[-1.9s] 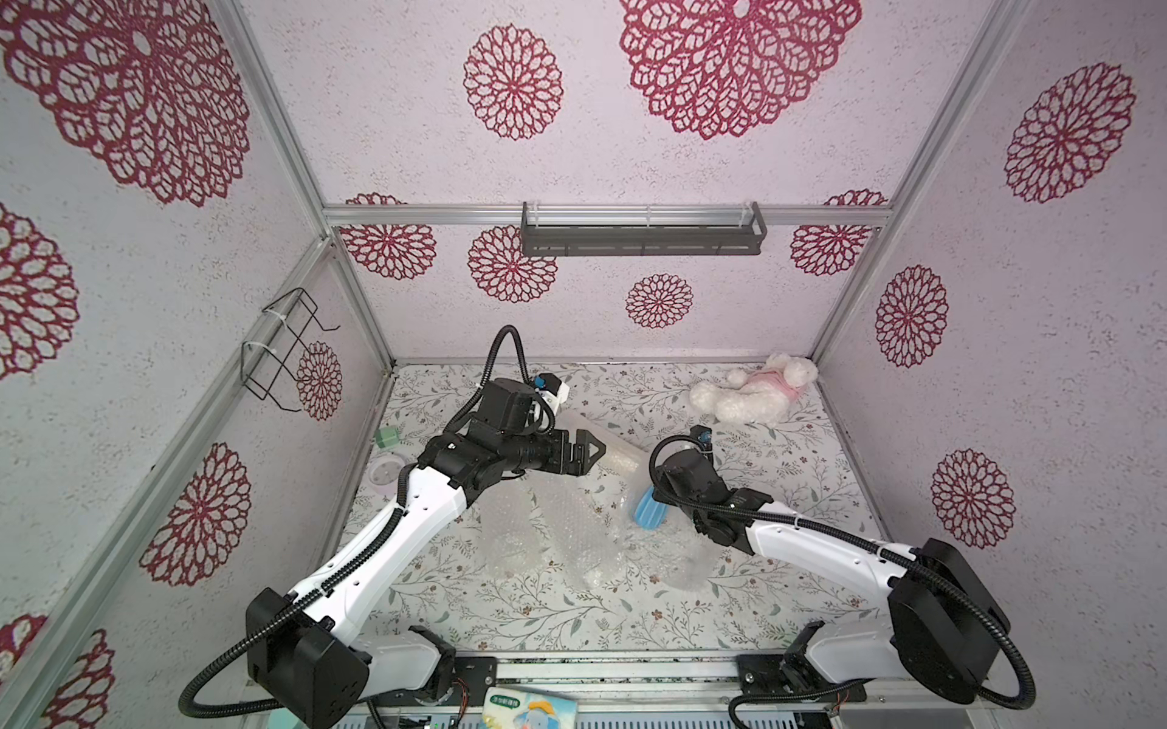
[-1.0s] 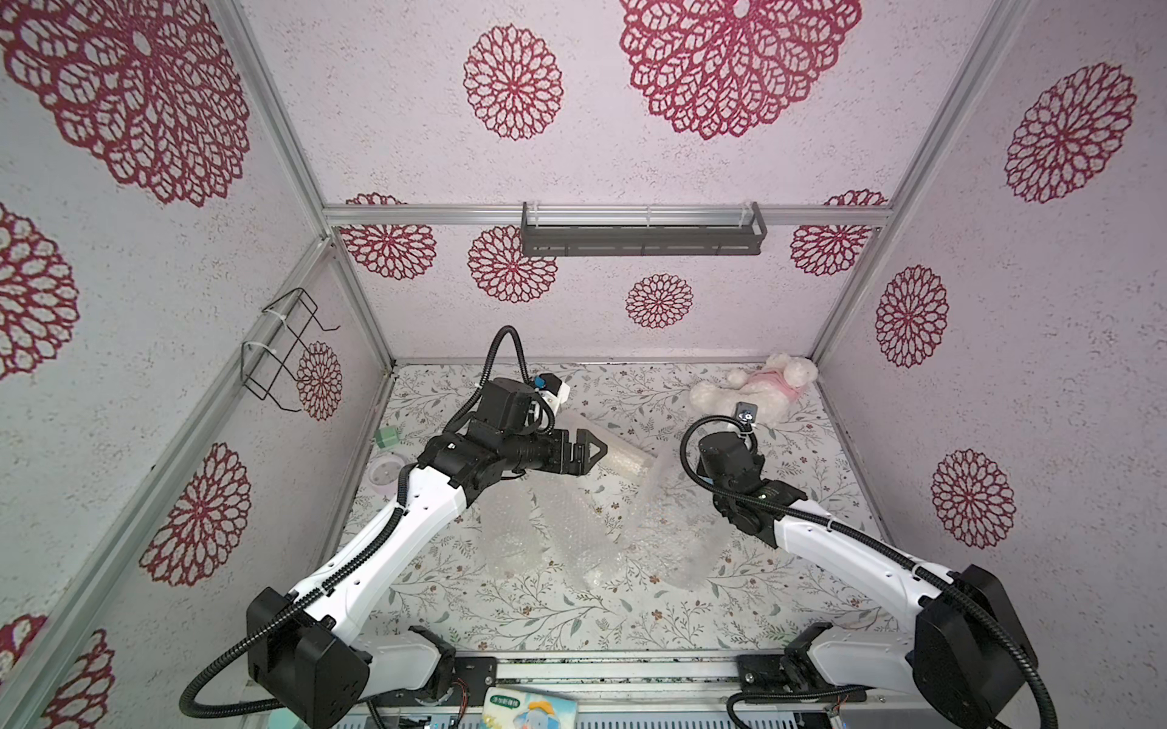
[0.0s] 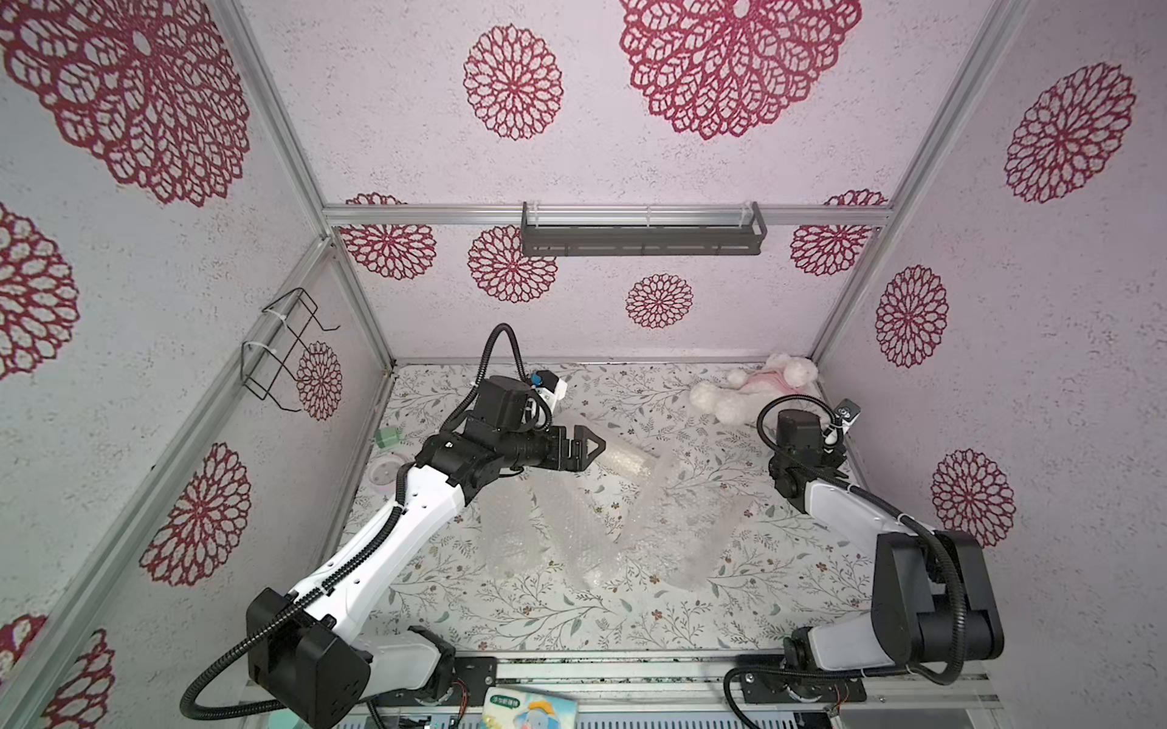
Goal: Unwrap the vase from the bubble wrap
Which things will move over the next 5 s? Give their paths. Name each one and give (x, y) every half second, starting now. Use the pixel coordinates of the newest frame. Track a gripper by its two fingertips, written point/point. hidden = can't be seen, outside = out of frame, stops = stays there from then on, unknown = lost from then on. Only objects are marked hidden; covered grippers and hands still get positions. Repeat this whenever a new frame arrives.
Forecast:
clear bubble wrap sheet: (684, 518) (684, 518) (684, 518) (684, 518) (684, 518) (684, 518) (684, 518) (682, 519) (705, 522) (715, 523) (715, 527)
robot's left gripper: (565, 441)/(604, 445) (561, 440)/(600, 442) (557, 438)/(596, 440) (555, 437)/(594, 438) (555, 436)/(593, 436) (555, 438)/(593, 438) (556, 439)/(594, 438) (556, 439)/(594, 437) (556, 438)/(593, 437) (555, 438)/(593, 436) (524, 430)/(564, 421)
robot's right gripper: (822, 431)/(837, 443) (822, 422)/(837, 433) (819, 416)/(834, 427) (814, 417)/(833, 430) (809, 412)/(839, 432) (813, 403)/(850, 429) (731, 432)/(763, 447) (685, 505)/(702, 514) (698, 521)/(718, 533) (723, 489)/(752, 503) (633, 486)/(665, 477)

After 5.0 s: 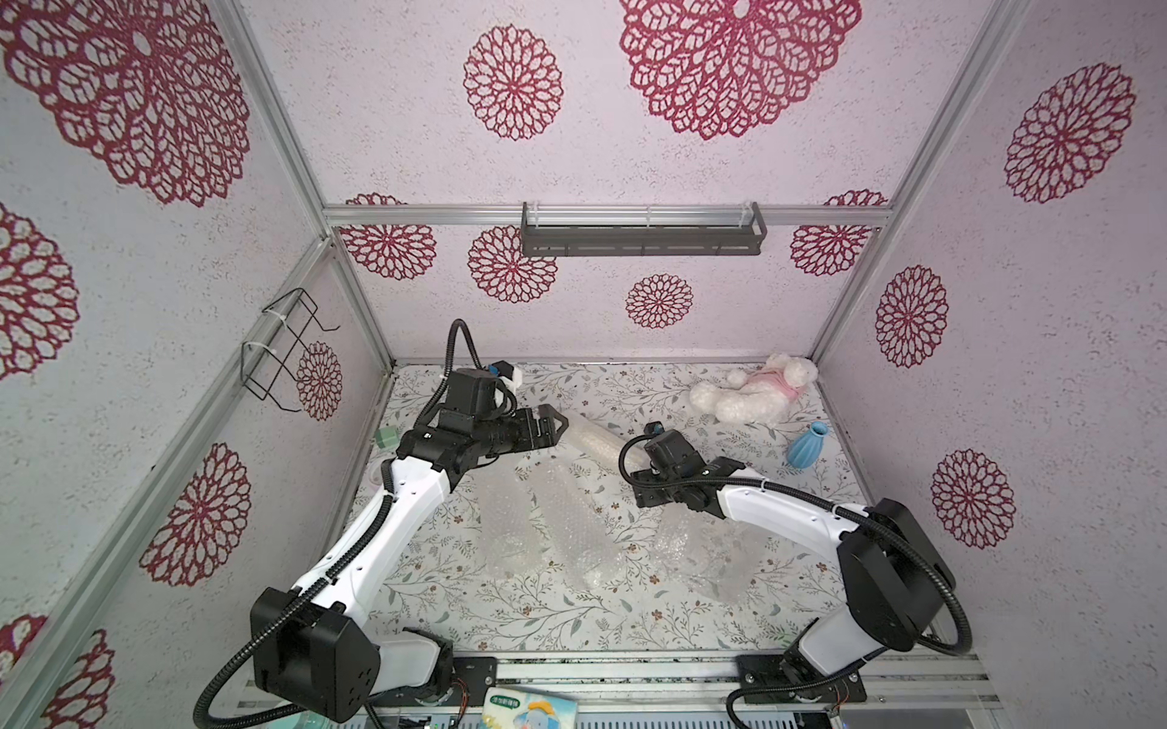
robot's left gripper: (529, 431)/(569, 423) (494, 429)/(534, 414) (491, 433)/(530, 417) (493, 434)/(532, 419) (487, 420)/(527, 404) (492, 421)/(529, 403) (504, 437)/(541, 419) (507, 429)/(545, 411) (528, 419)/(565, 401) (544, 423)/(576, 406) (547, 418)/(576, 400)
robot's right gripper: (635, 486)/(667, 479) (606, 461)/(636, 436) (603, 457)/(624, 435) (604, 450)/(623, 436) (601, 443)/(632, 432) (584, 408)/(618, 403) (592, 429)/(623, 418) (583, 435)/(611, 423) (627, 438)/(655, 432) (632, 422)/(661, 418) (596, 432)/(625, 424)

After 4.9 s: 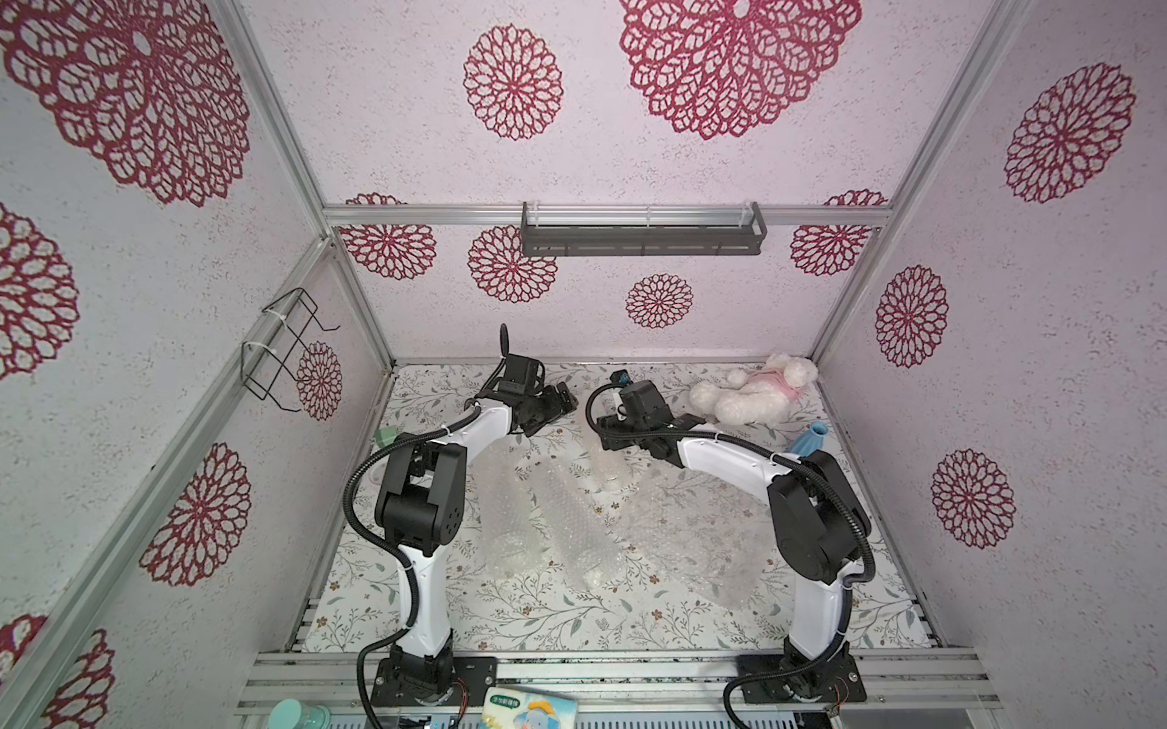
robot's left gripper: (546, 420)/(576, 401) (551, 417)/(578, 397) (551, 418)/(577, 398) (551, 410)/(579, 391) (550, 414)/(578, 394) (550, 413)/(578, 392) (562, 400)/(585, 382) (580, 411)/(600, 398) (592, 405)/(603, 396) (599, 405)/(601, 404) (603, 405)/(603, 404)
robot's right gripper: (599, 426)/(628, 419) (599, 466)/(632, 457) (594, 466)/(627, 454) (598, 484)/(626, 461) (595, 478)/(619, 455) (615, 455)/(634, 452) (617, 453)/(630, 460) stops

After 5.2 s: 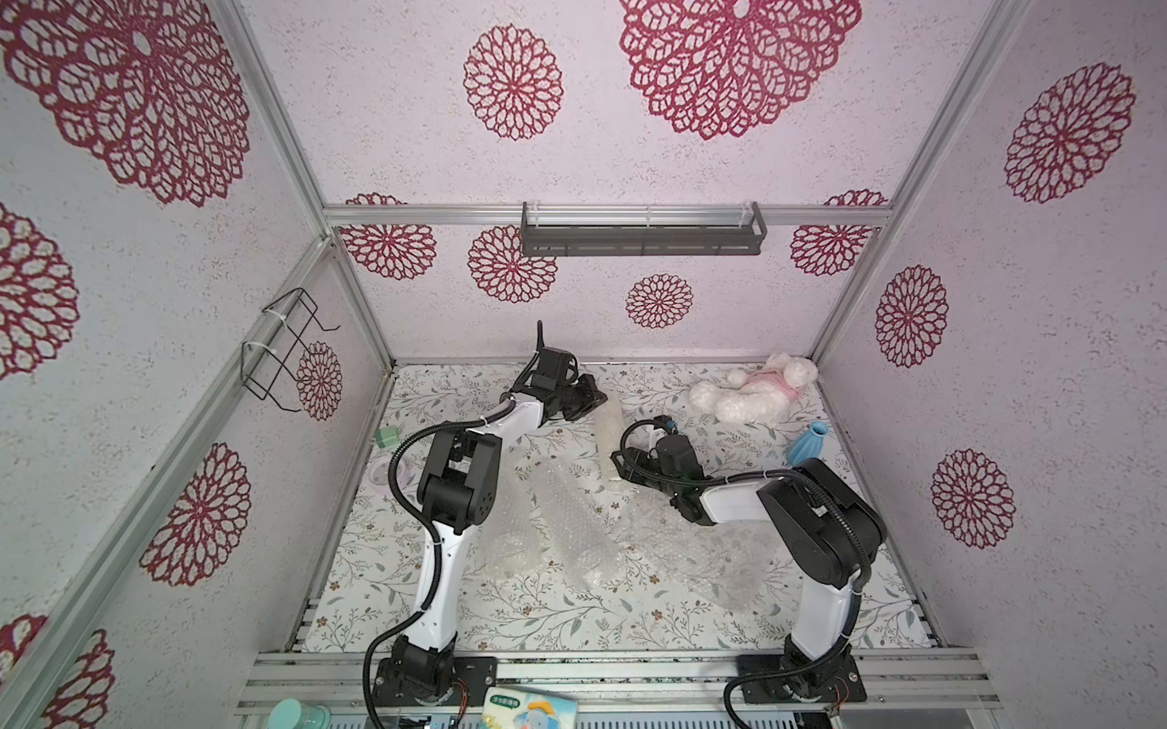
robot's left gripper: (606, 398)/(607, 398) (623, 387)/(624, 386) (626, 394)/(642, 384) (618, 379)/(645, 366) (554, 388)/(583, 371) (550, 416)/(577, 400) (575, 424)/(602, 411) (585, 425)/(612, 414) (590, 428)/(617, 417) (601, 428)/(627, 419) (609, 426)/(633, 418)
robot's right gripper: (612, 457)/(627, 461) (611, 457)/(626, 461) (612, 461)/(629, 465) (614, 457)/(633, 459) (611, 459)/(636, 457) (602, 470)/(628, 465) (624, 469)/(646, 470) (629, 468)/(650, 471) (638, 468)/(660, 470) (646, 470)/(669, 471) (651, 464)/(675, 465)

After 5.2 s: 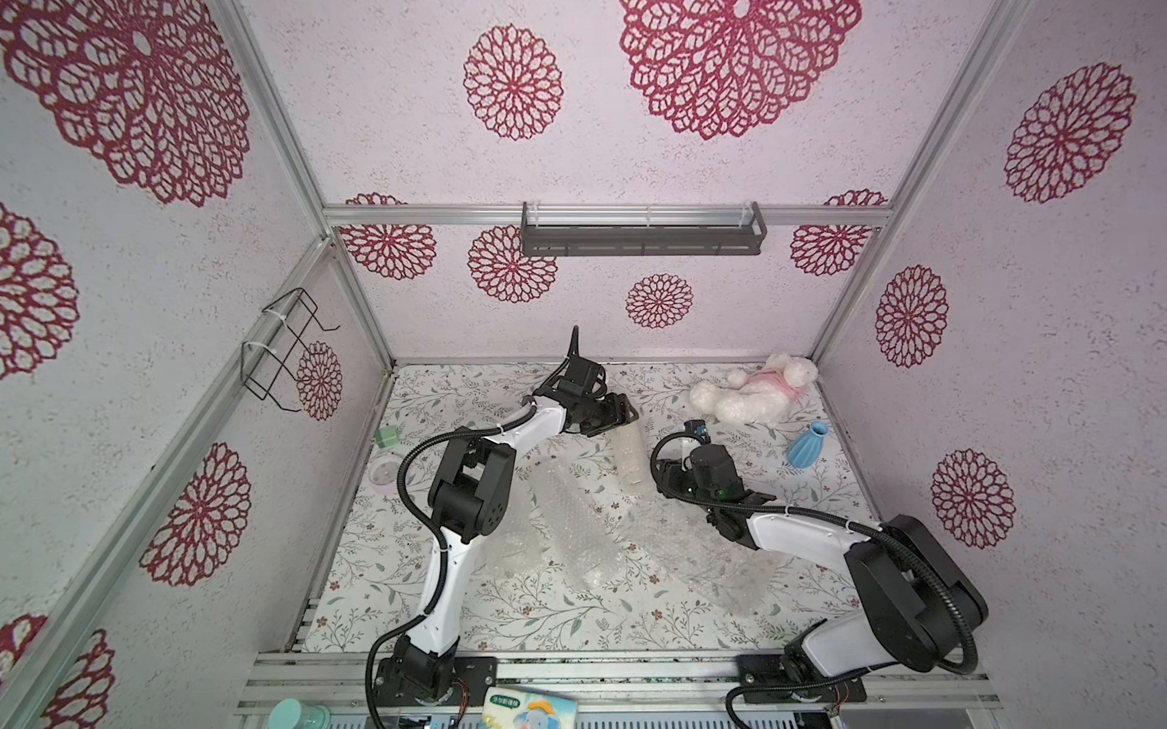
robot's left gripper: (615, 425)/(639, 416) (626, 422)/(650, 413) (629, 420)/(652, 410) (631, 420)/(654, 410) stops
robot's right gripper: (653, 464)/(678, 463) (636, 473)/(659, 463) (626, 473)/(647, 461) (622, 470)/(639, 461) (633, 464)/(634, 463) (651, 458)/(652, 458) (644, 467)/(661, 460) (629, 461)/(644, 452) (627, 466)/(641, 458) (633, 455)/(634, 455) (648, 448)/(648, 448)

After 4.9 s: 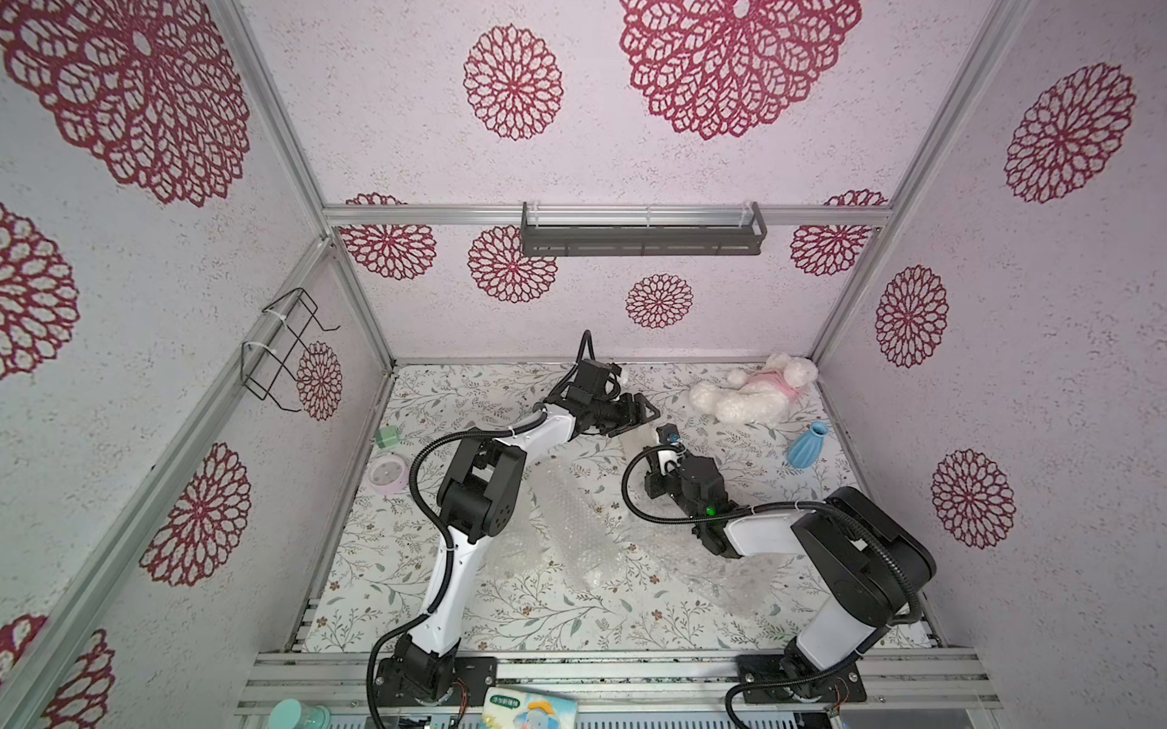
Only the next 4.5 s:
robot's right gripper: (645, 450)/(645, 450) (653, 450)/(653, 450) (658, 450)/(659, 449) (657, 453)/(659, 453) (620, 459)/(638, 449) (618, 460)/(627, 455) (634, 455)/(635, 454) (656, 449)/(657, 449) (657, 448)/(658, 448) (619, 466)/(637, 454)

